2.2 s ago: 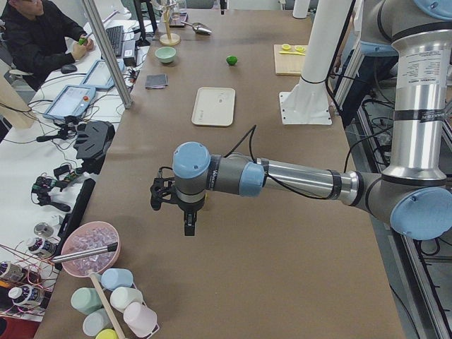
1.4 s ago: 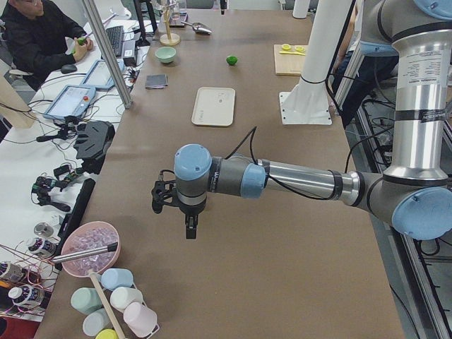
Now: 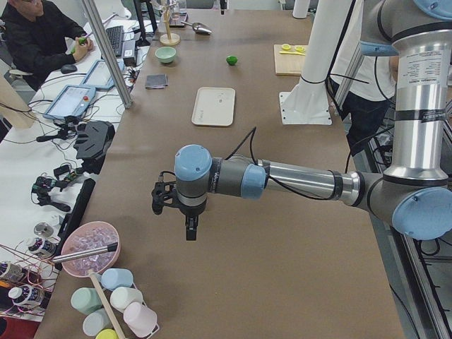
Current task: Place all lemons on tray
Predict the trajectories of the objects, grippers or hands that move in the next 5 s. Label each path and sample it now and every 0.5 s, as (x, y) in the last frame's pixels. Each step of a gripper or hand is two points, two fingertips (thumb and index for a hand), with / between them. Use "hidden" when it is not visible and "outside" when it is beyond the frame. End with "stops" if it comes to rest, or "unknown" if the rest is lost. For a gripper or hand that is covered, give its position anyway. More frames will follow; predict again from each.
robot's left gripper: (191, 236)/(193, 210) (191, 235)/(192, 209) (186, 229)/(189, 203) (178, 220)/(183, 195) (173, 217)/(179, 193) (169, 217)/(176, 193) (166, 203)/(172, 180) (166, 190)/(173, 170) (171, 186)/(179, 168) (171, 187)/(180, 169) (166, 191)/(175, 173)
robot's right gripper: (223, 15)/(223, 10) (222, 15)/(222, 10) (219, 14)/(219, 9) (217, 15)/(217, 10) (215, 20)/(214, 15) (215, 29)/(214, 24) (216, 36)/(216, 32) (219, 45)/(219, 40) (223, 53)/(223, 48) (229, 62)/(228, 56) (231, 64)/(230, 58)

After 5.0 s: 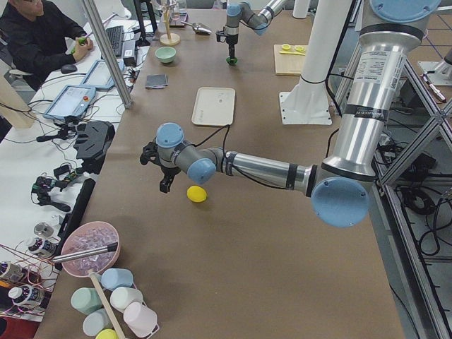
yellow lemon: (197, 194) (197, 194) (197, 194) (197, 194) (197, 195) (198, 195) (196, 178) (194, 155) (191, 132) (200, 118) (207, 110)
green lime: (232, 61) (229, 58) (227, 56) (224, 56) (223, 57) (221, 59) (220, 62) (219, 66) (218, 69) (216, 79) hidden
hand on the right: (86, 40)/(90, 47) (86, 40)/(90, 47) (86, 40)/(90, 47) (86, 40)/(90, 47) (86, 40)/(90, 47) (86, 40)/(90, 47) (86, 40)/(90, 47) (86, 40)/(90, 47) (86, 40)/(90, 47) (86, 40)/(90, 47) (76, 43)/(80, 49)
robot's left gripper: (166, 191)/(176, 173) (164, 192)/(174, 174) (166, 191)/(176, 174) (172, 190)/(183, 174) (181, 195)/(192, 179) (188, 202)/(198, 187) (198, 201)/(205, 189) (197, 170)/(202, 158) (193, 139)/(194, 127) (200, 121)/(201, 110) (205, 117)/(205, 106)
robot's right gripper: (231, 64)/(230, 58) (230, 63)/(229, 59) (226, 57)/(226, 54) (221, 59)/(221, 56) (219, 61)/(220, 58) (218, 62)/(219, 59) (218, 61)/(219, 59) (218, 64)/(219, 62) (215, 71)/(216, 68) (213, 82)/(214, 78) (213, 89)/(214, 86)

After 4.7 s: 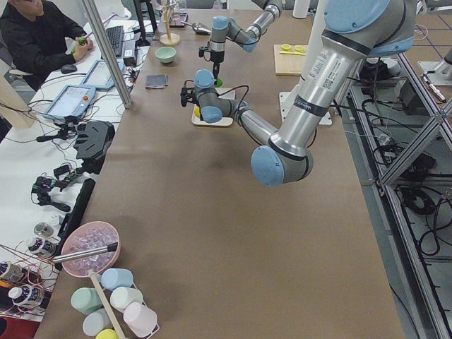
yellow lemon: (203, 112) (209, 108) (213, 106) (213, 107) (213, 109) (212, 110) (211, 111) hidden hidden hidden (210, 112)
green lime: (216, 83) hidden hidden hidden hidden hidden hidden hidden (216, 93) stops
hand on the right: (86, 40)/(90, 47) (70, 45)/(74, 50) (60, 48)/(64, 52) outside outside outside outside outside outside outside outside
robot's left gripper: (202, 119)/(203, 108) (207, 115)/(207, 104) (216, 112)/(216, 101) (220, 112)/(220, 102) (214, 115)/(214, 105) (209, 117)/(210, 105) (205, 116)/(207, 101) (194, 122)/(200, 107) (186, 135)/(192, 119) (180, 173)/(191, 155) (169, 204)/(183, 183)
robot's right gripper: (213, 85)/(214, 82) (214, 92)/(214, 88) (213, 94)/(215, 89) (210, 89)/(212, 83) (209, 83)/(211, 77) (208, 78)/(211, 73) (204, 62)/(206, 57) (204, 43)/(203, 39) (203, 29)/(200, 25) (205, 20)/(204, 14) (215, 10)/(214, 3)

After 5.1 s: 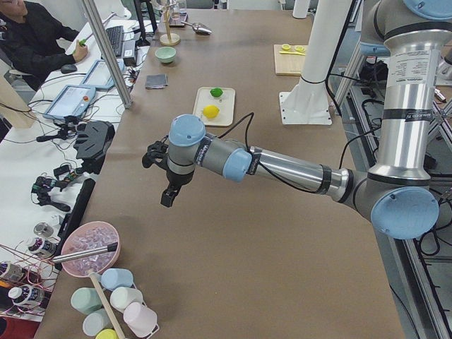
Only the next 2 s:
robot's left gripper: (169, 206)/(182, 185) (180, 228)/(190, 204) (187, 236)/(196, 212) stops
robot's right gripper: (218, 8)/(217, 1) (229, 5)/outside stops

